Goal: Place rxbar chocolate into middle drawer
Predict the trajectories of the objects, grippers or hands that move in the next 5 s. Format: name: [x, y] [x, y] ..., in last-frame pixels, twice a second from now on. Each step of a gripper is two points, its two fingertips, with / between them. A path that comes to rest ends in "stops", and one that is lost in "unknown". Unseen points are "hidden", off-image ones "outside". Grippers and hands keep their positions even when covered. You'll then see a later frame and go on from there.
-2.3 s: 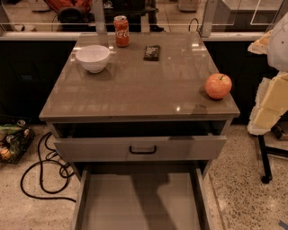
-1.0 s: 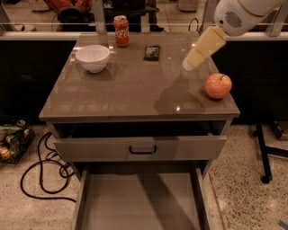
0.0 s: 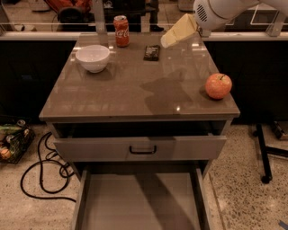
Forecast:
robot gripper with yellow fingers: [164, 44]/[174, 31] [155, 38]/[165, 27] [142, 29]/[154, 20] [131, 25]/[147, 18] [127, 35]/[151, 26] [124, 39]/[151, 29] [126, 43]/[155, 34] [130, 47]/[159, 38] [132, 49]/[162, 40] [133, 50]/[162, 43] [135, 52]/[162, 46]

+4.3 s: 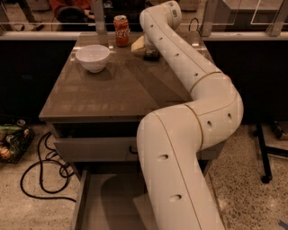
black rxbar chocolate bar: [152, 53] [152, 53] [152, 53] [152, 53] [152, 53] [153, 48] [156, 33] [163, 14] [174, 0] [208, 4] [209, 14]
robot gripper with yellow fingers: [132, 50]/[162, 42] [134, 51]/[162, 45] [140, 51]/[160, 48] [144, 50]/[158, 49] [145, 50]/[158, 49] [146, 45]/[159, 44] [149, 29]/[163, 28] [152, 15]/[166, 13] outside outside outside

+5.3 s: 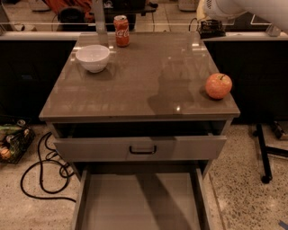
black rxbar chocolate bar: [210, 25] [214, 26] [231, 38] [246, 58] [247, 90] [235, 113] [228, 125] [213, 147] [198, 167] [189, 178] [188, 177]
robot gripper with yellow fingers: [198, 19]/[214, 16] [201, 20]/[217, 16] [215, 29]/[231, 25] [228, 49]/[243, 43] [230, 83]/[244, 74] [220, 107]/[233, 96] [214, 121]/[226, 108] [199, 144]/[210, 129] [186, 166]/[195, 151] [177, 179]/[185, 163] [176, 178]/[184, 163]

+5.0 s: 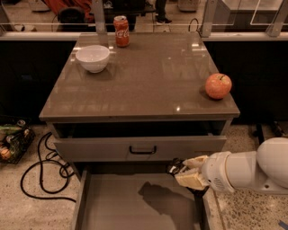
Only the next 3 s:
black rxbar chocolate bar: [188, 177] [181, 189] [174, 200] [173, 207] [171, 214] [172, 216] [171, 218]
robot gripper with yellow fingers: [176, 178]/[184, 163] [171, 190]/[179, 175] [166, 202]/[173, 188] [165, 208]/[172, 195] [164, 215]/[171, 203] [164, 217]/[171, 205] [164, 219]/[169, 206]

